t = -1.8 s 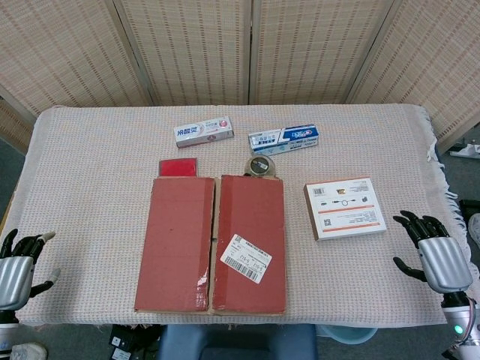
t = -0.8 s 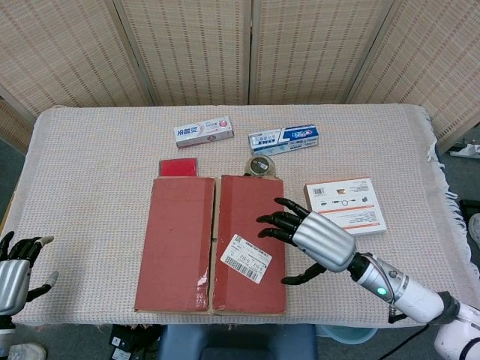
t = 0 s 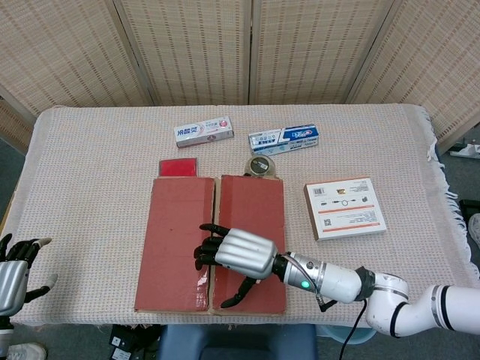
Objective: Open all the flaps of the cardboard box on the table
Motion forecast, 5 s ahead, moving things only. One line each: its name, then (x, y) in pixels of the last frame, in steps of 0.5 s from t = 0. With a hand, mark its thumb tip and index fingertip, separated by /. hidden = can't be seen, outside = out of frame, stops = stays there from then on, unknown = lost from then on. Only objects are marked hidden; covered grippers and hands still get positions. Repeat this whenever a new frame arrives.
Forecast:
left robot hand: (56, 275)/(51, 239) (57, 277)/(51, 239) (57, 278)/(50, 238) (59, 274)/(54, 233) (65, 267)/(60, 227) (71, 262)/(67, 222) (86, 256)/(86, 215) (133, 258)/(141, 216) (178, 285)/(194, 243) (214, 310)/(235, 269) (217, 308)/(230, 270)
right robot hand: (221, 305)/(198, 268) (217, 314)/(202, 282) (218, 317)/(209, 286) (231, 311)/(226, 278) (254, 303)/(252, 269) (287, 304)/(285, 268) (318, 300)/(318, 266) (336, 295)/(338, 263) (342, 290)/(346, 260) (347, 285)/(351, 256) (351, 283)/(355, 256)

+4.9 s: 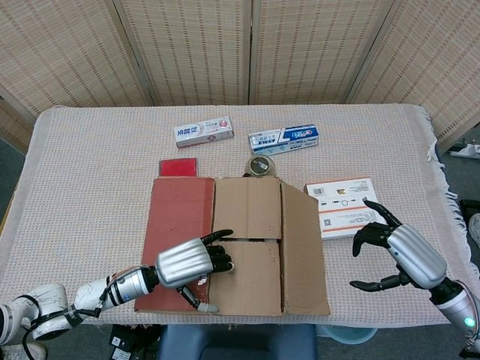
red and brown cardboard box: (221, 245) (221, 245) (217, 245) (215, 245) (212, 245) (207, 244) (205, 244) (209, 245) stops
left robot hand: (218, 309)/(232, 271) (214, 306)/(224, 269) (205, 303)/(212, 266) (184, 294)/(185, 257) (158, 268)/(154, 235) (134, 240)/(127, 212) (132, 230)/(127, 203) (146, 244)/(145, 210) (151, 251)/(152, 217) stops
right robot hand: (350, 283)/(355, 256) (353, 282)/(358, 255) (354, 280)/(359, 253) (355, 277)/(359, 250) (356, 275)/(362, 248) (354, 274)/(359, 247) (342, 270)/(338, 232) (314, 258)/(294, 205) (272, 247)/(247, 197) (256, 243)/(230, 195) (252, 228)/(230, 176)

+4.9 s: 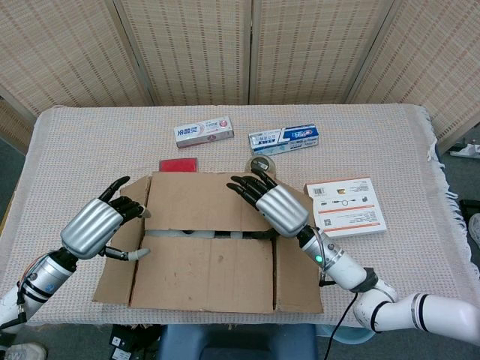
left robot hand: (149, 250)/(149, 217) (149, 249)/(148, 215) (149, 249)/(149, 214) (159, 253)/(165, 216) (181, 260)/(191, 220) (188, 263)/(193, 229) (187, 261)/(190, 234) (184, 258)/(190, 232) (161, 263)/(171, 235) (149, 276)/(161, 249) (143, 283)/(155, 255)
right robot hand: (250, 235)/(227, 184) (259, 201)/(242, 141) (267, 176)/(258, 117) (291, 176)/(289, 115) (326, 200)/(327, 137) (336, 208)/(340, 147) (345, 202)/(353, 142) (353, 197)/(365, 137) (355, 196)/(368, 135) (337, 220)/(337, 160) (296, 265)/(276, 209)

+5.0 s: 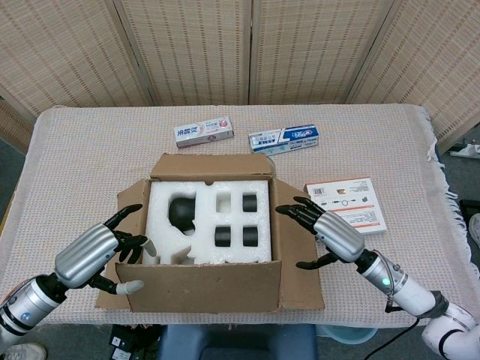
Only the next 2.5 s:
left robot hand: (143, 283)/(155, 255) (143, 283)/(153, 254) (131, 250)/(137, 223) (124, 227)/(126, 206) (125, 225)/(125, 202) (121, 220)/(120, 196)
right robot hand: (296, 265)/(276, 209) (279, 295)/(237, 243) (267, 306)/(229, 258) (274, 307)/(238, 258) (295, 285)/(269, 231) (335, 257)/(321, 202)

